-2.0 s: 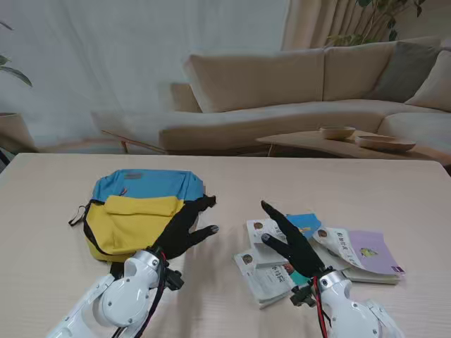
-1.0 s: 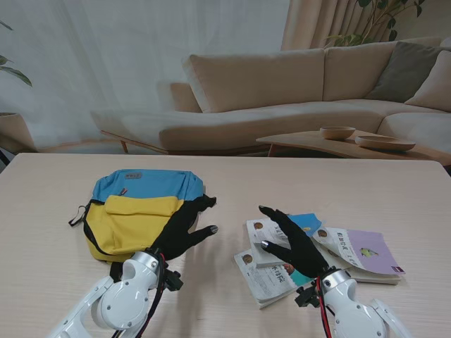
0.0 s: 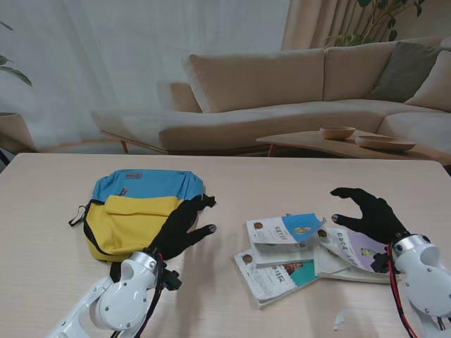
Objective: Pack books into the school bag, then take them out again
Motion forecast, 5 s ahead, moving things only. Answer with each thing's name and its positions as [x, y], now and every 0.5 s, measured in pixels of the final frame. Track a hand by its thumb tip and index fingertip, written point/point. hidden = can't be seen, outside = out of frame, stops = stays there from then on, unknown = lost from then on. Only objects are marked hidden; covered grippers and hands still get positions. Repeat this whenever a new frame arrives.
purple and white book: [357, 255] [357, 255] [356, 255] [356, 256] [354, 256] [354, 259] [352, 262] [352, 263] [352, 265] [353, 262] [358, 248]
right hand: [333, 218]/[331, 192] [341, 231]/[336, 204] [349, 246]/[341, 217] [355, 256]/[345, 226] [353, 254]/[343, 227] [352, 251]/[344, 228] [350, 251]/[344, 230] [350, 249]/[345, 232] [354, 248]/[348, 234] [358, 243]/[352, 230] [366, 230]/[361, 218]

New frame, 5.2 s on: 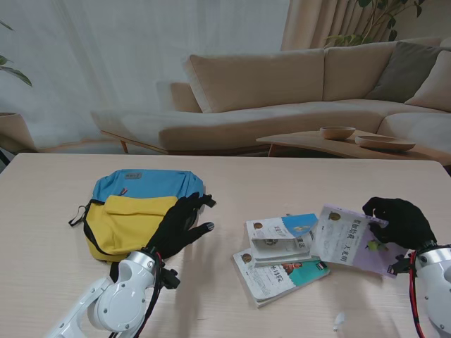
purple and white book: [360, 241] [343, 213] [302, 200] [268, 207] [249, 218] [234, 221] [222, 219] [216, 216] [208, 208] [206, 197] [215, 188]
left hand: [213, 225]/[211, 196] [209, 225]/[207, 197] [205, 225]/[202, 197] [206, 228]/[202, 196] [205, 232]/[203, 195] [200, 235]/[196, 201] [196, 224]/[188, 196] [193, 218]/[184, 191] [184, 209]/[175, 183] [179, 198]/[168, 174] [186, 189]/[172, 165]
right hand: [370, 225]/[366, 212] [353, 198]/[350, 185] [315, 185]/[313, 173] [281, 191]/[278, 179] [256, 202]/[252, 191] [243, 206]/[239, 195] [232, 204]/[230, 193] [233, 202]/[228, 181] [244, 200]/[241, 168] [253, 204]/[259, 175] [246, 211]/[259, 191]

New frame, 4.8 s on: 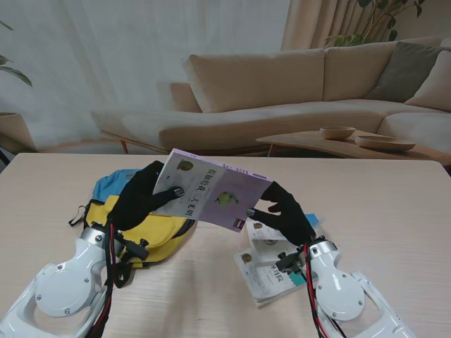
purple and white book: [211, 189] [221, 185] [225, 187] [230, 192] [237, 195] [249, 193] [259, 190] [263, 190] [265, 191] [266, 191] [262, 195]
left hand: [183, 191]/[170, 167] [192, 187]/[177, 163] [196, 185]/[182, 162] [195, 193]/[185, 169] [191, 199]/[190, 178] [176, 214]/[180, 191] [144, 236]/[152, 210] [132, 245]/[139, 220] [134, 245]/[135, 225] [136, 245]/[132, 229] [129, 230]/[129, 219]
right hand: [248, 212]/[258, 190] [242, 208]/[260, 192] [245, 206]/[264, 193] [251, 204]/[268, 192] [260, 199]/[274, 190] [272, 194]/[284, 187] [281, 191]/[293, 186] [285, 191]/[297, 186] [286, 192]/[298, 187] [287, 193]/[299, 188] [284, 195]/[296, 190]

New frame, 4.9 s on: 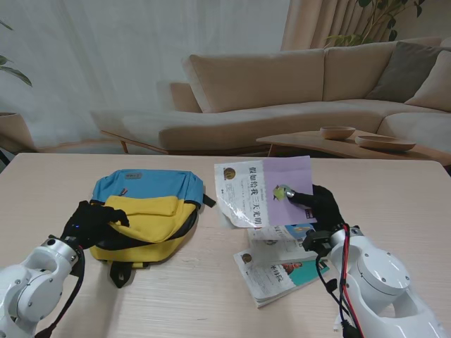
purple and white book: [265, 192] [255, 204] [240, 218] [215, 229] [193, 231] [177, 231] [165, 231] [154, 232] stops
yellow and blue school bag: [144, 217] [146, 221] [148, 225] [153, 229] [154, 230] [155, 231] [156, 233] [158, 235] stops
left hand: [129, 237]/[128, 225] [131, 213]/[133, 201] [131, 191]/[135, 181] [137, 186]/[142, 175] [139, 186]/[145, 175] [141, 189]/[147, 177] stops
right hand: [287, 194]/[299, 189] [275, 201]/[287, 195] [259, 209]/[271, 203] [234, 221]/[246, 213] [211, 227]/[223, 219] [192, 226]/[204, 218] [179, 226]/[190, 219] [167, 228]/[178, 219] [161, 228]/[172, 217] [157, 227]/[168, 214] [153, 227]/[164, 211]

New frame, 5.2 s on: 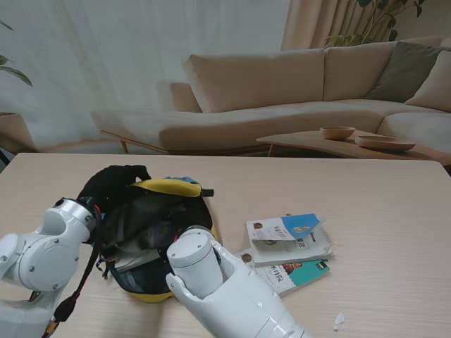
left hand: [144, 190]/[149, 180] [144, 190]/[149, 179] [144, 191]/[149, 180] [150, 203]/[155, 193] [163, 225]/[168, 216] [173, 258]/[171, 239] [172, 247]/[172, 219] [174, 238]/[174, 209] [180, 234]/[179, 205] stops
right hand: [151, 226]/[161, 210] [161, 220]/[168, 204] [166, 227]/[176, 209] [200, 223]/[204, 203] [223, 211]/[226, 190] [233, 204]/[236, 182] [241, 202]/[243, 181] [255, 209]/[252, 189] [275, 220]/[264, 199] [291, 236]/[275, 209] [297, 242]/[277, 209]

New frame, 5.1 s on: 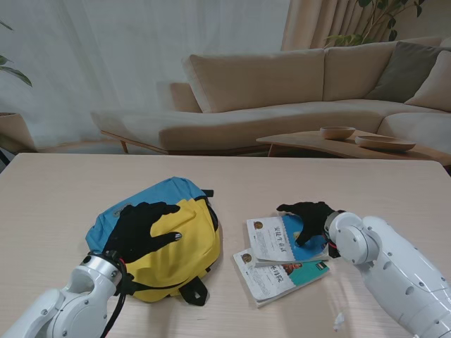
blue and white book: [288, 239] [288, 239] [288, 239] [289, 240] [291, 243] [293, 242] [294, 237] [286, 219] [266, 215] [245, 219] [234, 217]
left hand: [180, 236]/[179, 208] [180, 235]/[178, 207] [179, 236]/[177, 207] [178, 237]/[177, 208] [178, 237]/[177, 208] [179, 237]/[177, 208] [183, 239]/[180, 209] [199, 233]/[200, 200] [217, 228]/[220, 189] [224, 221]/[226, 191] [220, 213]/[219, 199]
right hand: [297, 243]/[277, 208] [296, 239]/[278, 207] [294, 234]/[284, 212] [294, 228]/[285, 213] [297, 227]/[288, 216] [300, 224]/[291, 214] [306, 216]/[296, 208] [305, 202]/[297, 194] [287, 197]/[280, 189] [267, 202]/[259, 194] [257, 203]/[250, 194]

